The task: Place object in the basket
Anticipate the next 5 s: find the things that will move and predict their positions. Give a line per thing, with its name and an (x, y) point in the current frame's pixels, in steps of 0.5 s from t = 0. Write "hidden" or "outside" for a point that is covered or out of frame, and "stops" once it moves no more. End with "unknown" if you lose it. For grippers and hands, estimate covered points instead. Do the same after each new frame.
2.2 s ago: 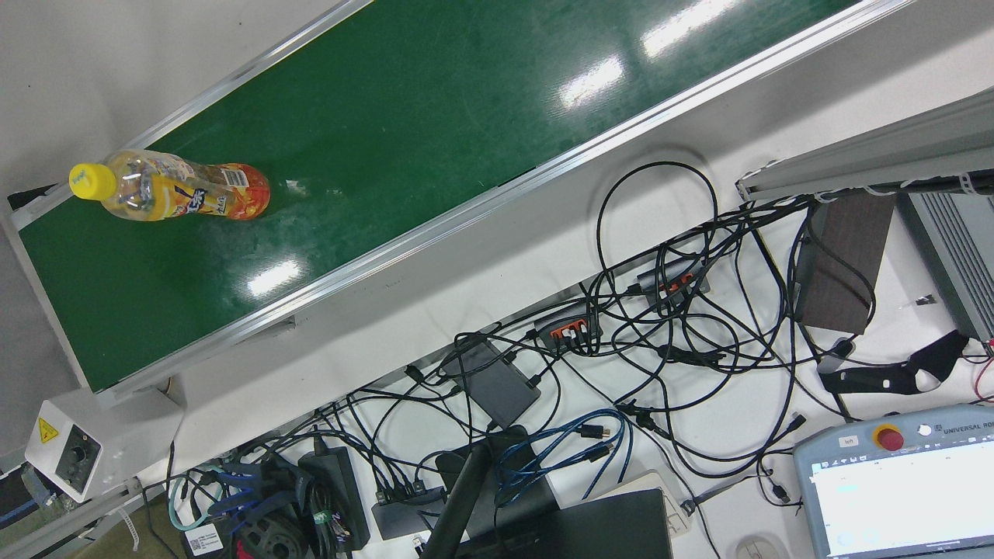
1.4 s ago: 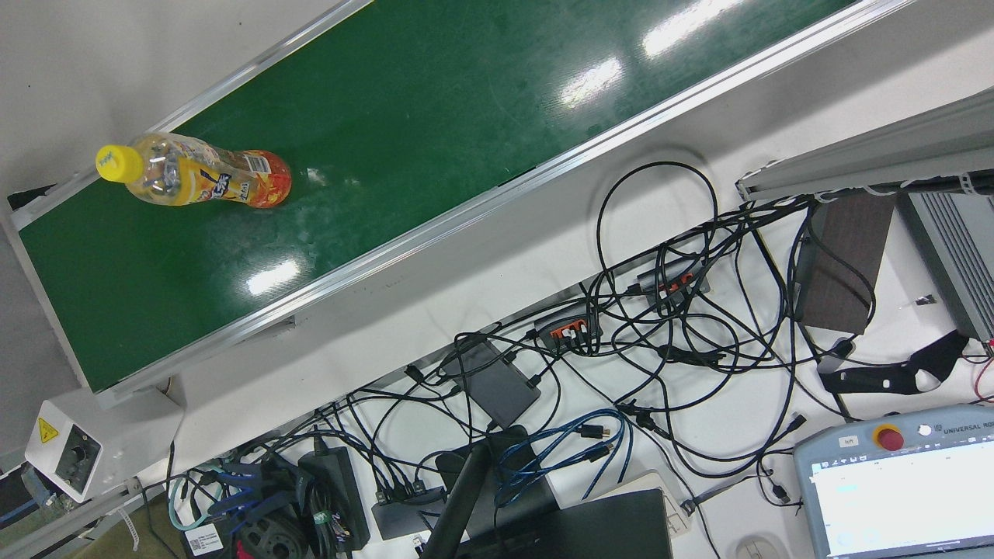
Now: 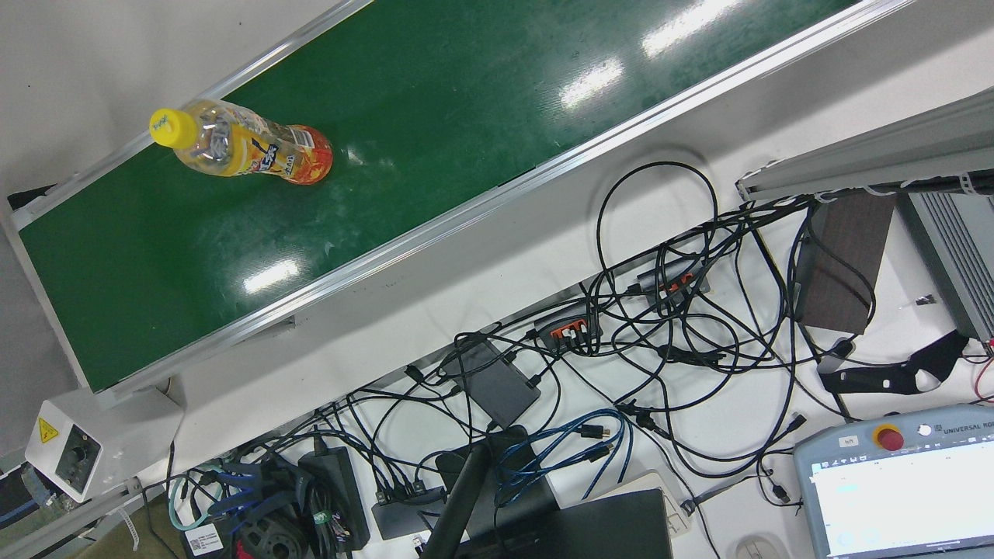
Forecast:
plastic tea bottle with yellow cap: (244, 141) (257, 133) (273, 124) (292, 113) (311, 101) (334, 87) (358, 71) (376, 61) (394, 51) (417, 41) (435, 33)

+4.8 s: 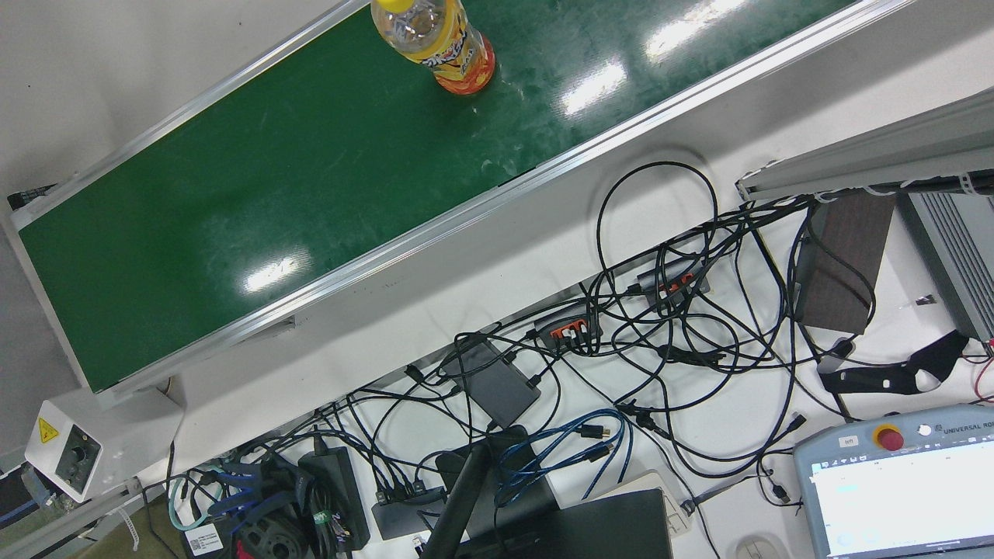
plastic tea bottle with yellow cap: (433, 34) (438, 32) (468, 26) (503, 20) (526, 17) (548, 13) (568, 10) (586, 7) (605, 4) (617, 2) hidden

